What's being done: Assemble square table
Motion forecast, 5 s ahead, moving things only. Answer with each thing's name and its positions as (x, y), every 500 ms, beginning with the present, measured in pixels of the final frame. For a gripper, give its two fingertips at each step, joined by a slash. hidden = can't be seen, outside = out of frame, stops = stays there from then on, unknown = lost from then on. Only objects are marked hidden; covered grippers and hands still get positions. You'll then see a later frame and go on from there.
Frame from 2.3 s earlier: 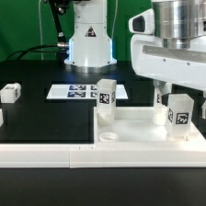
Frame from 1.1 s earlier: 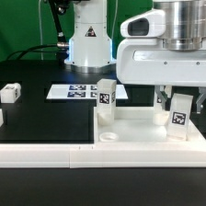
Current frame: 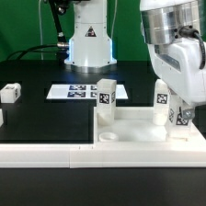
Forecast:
gripper: (180, 110)/(186, 116) (162, 112)/(195, 118) (160, 113)/(201, 113) (170, 113)/(189, 114) (176, 111)/(184, 117) (180, 110)/(186, 118) (169, 110)/(199, 118) (160, 114)/(201, 117) (170, 114)/(187, 118) (175, 113)/(178, 119) (174, 111)/(183, 120)

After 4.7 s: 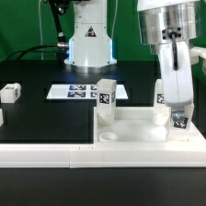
gripper: (177, 112)/(178, 118) (171, 111)/(197, 119) (161, 112)/(202, 116) (163, 117)/(197, 119) (172, 116)/(188, 120) (174, 115)/(182, 121) (175, 115)/(178, 121) (168, 113)/(197, 122) (167, 114)/(199, 122) (159, 117)/(200, 118) (159, 119)/(200, 117)

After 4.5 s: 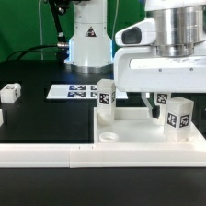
white table leg with tags: (179, 120) (179, 120) (179, 120) (177, 120) (174, 119) (177, 118) (177, 118) (177, 118) (177, 118) (176, 119) (172, 120)
gripper: (159, 117)/(200, 118) (159, 119)/(200, 117) (171, 116)/(204, 109) (174, 114)/(192, 113) (166, 114)/(186, 115) (166, 113)/(180, 117) (160, 113)/(181, 118) (152, 112)/(192, 117) (163, 111)/(203, 115) (170, 113)/(193, 116) (173, 112)/(189, 117)

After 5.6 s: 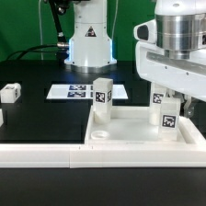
gripper: (184, 114)/(184, 115) (177, 112)/(191, 117) (155, 71)/(184, 74) (110, 60)/(136, 61) (97, 62)/(125, 62) (57, 46)/(86, 42) (23, 51)/(54, 45) outside/(29, 46) outside/(6, 73) outside/(5, 82) outside/(7, 84)

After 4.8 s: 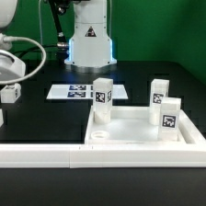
white table leg with tags: (11, 93) (11, 93) (11, 93) (11, 93) (11, 93) (17, 74) (44, 63) (48, 64) (65, 73) (88, 82) (110, 92)
gripper: outside/(8, 83) outside/(12, 89) outside/(21, 92) (4, 92)/(14, 92) (4, 92)/(14, 92) (10, 69)/(22, 69) (25, 64)/(38, 65) (37, 58)/(53, 60) (66, 66)/(83, 67) (80, 57)/(98, 57) (104, 81)/(122, 82)

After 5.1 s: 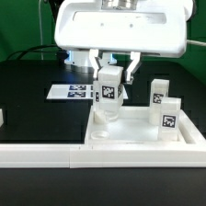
white table leg with tags: (110, 92) (108, 92) (100, 96) (105, 105) (104, 107) (99, 109) (103, 117) (103, 117) (103, 117) (102, 117) (101, 117)
white table leg with tags: (103, 99) (103, 99) (103, 99) (103, 99) (103, 99) (103, 99) (97, 100) stops
white table leg with tags: (159, 101) (159, 101) (159, 101) (159, 101) (159, 101) (159, 101) (151, 99) stops
gripper: (103, 80)/(122, 82) (103, 80)/(122, 81) (91, 83)/(109, 85) (99, 94)/(117, 96) (98, 95)/(115, 97) (93, 98)/(111, 100) (97, 106)/(115, 109) (89, 105)/(122, 110) (86, 105)/(126, 111) (72, 95)/(113, 100) (75, 96)/(114, 102)

